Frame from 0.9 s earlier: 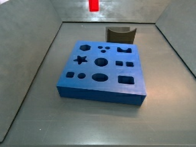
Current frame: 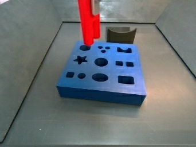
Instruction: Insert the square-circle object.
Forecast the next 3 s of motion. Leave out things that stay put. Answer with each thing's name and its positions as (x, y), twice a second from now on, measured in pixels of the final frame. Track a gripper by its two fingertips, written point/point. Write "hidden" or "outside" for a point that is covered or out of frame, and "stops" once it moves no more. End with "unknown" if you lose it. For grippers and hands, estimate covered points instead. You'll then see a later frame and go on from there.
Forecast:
red square-circle peg: (89, 18) (88, 23) (87, 28) (83, 40) (78, 50) (74, 56) (70, 63)
robot gripper: (96, 15)/(87, 13) (93, 20)/(86, 18) (89, 27)/(86, 24) (82, 40)/(83, 37) (76, 51)/(79, 47) (72, 58)/(75, 54) (68, 65)/(71, 60)

